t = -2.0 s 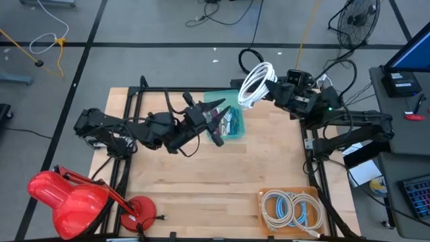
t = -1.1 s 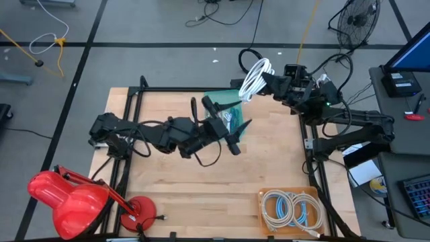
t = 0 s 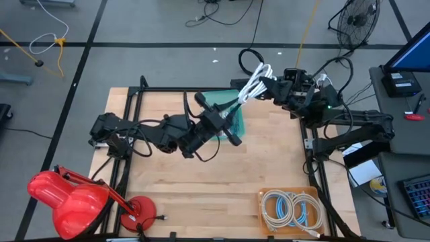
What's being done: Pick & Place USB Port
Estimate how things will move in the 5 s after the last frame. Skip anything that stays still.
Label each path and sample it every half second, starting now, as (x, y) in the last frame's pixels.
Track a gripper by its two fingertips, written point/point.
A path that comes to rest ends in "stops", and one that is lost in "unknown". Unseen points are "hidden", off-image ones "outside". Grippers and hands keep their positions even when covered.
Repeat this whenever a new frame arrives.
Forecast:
white coiled USB cable: (255, 83) (232, 69) (221, 87) (210, 105) (204, 113) (200, 115) (209, 111) (215, 113) (216, 115) (217, 117) (232, 142)
robot's left gripper: (239, 96)/(241, 99) (214, 83)/(215, 83) (196, 87)/(196, 87) (186, 110)/(186, 110) (192, 121)/(193, 121) (186, 121)/(186, 121) (195, 116)/(195, 117) (200, 119)/(200, 119) (202, 124)/(202, 124) (204, 126)/(204, 127) (185, 119)/(186, 120)
robot's right gripper: (264, 81)/(262, 81) (263, 107)/(259, 106) (238, 124)/(235, 119) (240, 123)/(243, 117) (223, 129)/(229, 123) (217, 120)/(227, 113) (219, 110)/(230, 104) (217, 107)/(228, 102) (220, 101)/(229, 98) (222, 103)/(223, 102) (237, 114)/(238, 114)

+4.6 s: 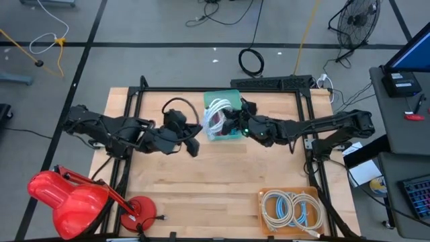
white coiled USB cable: (218, 118) (235, 148) (253, 179) (270, 209) (276, 209) stops
robot's left gripper: (202, 127)/(203, 128) (179, 116)/(179, 116) (170, 111)/(170, 111) (172, 115)/(172, 115) (174, 119)/(175, 120) (174, 121)/(175, 121) (176, 121)/(176, 121) (181, 127)/(182, 127) (189, 125)/(189, 126) (204, 120)/(204, 120) (232, 143)/(232, 144)
robot's right gripper: (224, 104)/(225, 104) (242, 124)/(242, 124) (283, 187)/(284, 187) (285, 206)/(286, 206) (297, 206)/(298, 206) (293, 207)/(293, 206) (290, 204)/(295, 202) (291, 200)/(296, 199) (270, 177)/(270, 176) (270, 159)/(270, 159) (284, 195)/(284, 195)

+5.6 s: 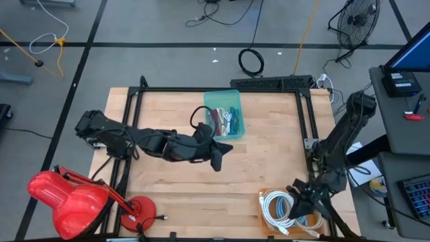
robot's left gripper: (233, 146)/(233, 147) (236, 146)/(236, 146) (236, 147)/(236, 147) (235, 144)/(235, 144) (234, 141)/(234, 141) (234, 136)/(235, 136) stops
robot's right gripper: (291, 219)/(291, 219) (275, 212)/(275, 212) (265, 162)/(265, 162) (268, 146)/(268, 146) (268, 128)/(268, 128) (285, 126)/(285, 126) (277, 132)/(277, 132) (271, 138)/(271, 138) (271, 148)/(271, 148) stops

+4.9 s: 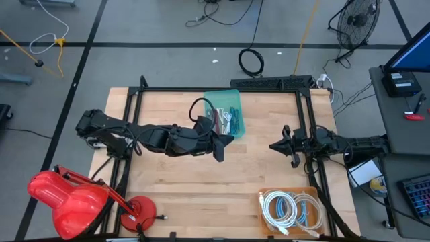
robot's left gripper: (234, 137)/(235, 137) (228, 133)/(228, 133) (197, 139)/(197, 139) (174, 139)/(174, 139) (165, 137)/(165, 137) (161, 135)/(161, 135) (166, 136)/(166, 136) (168, 136)/(168, 137) (168, 136)/(168, 136) (171, 141)/(171, 141) (172, 140)/(172, 141)

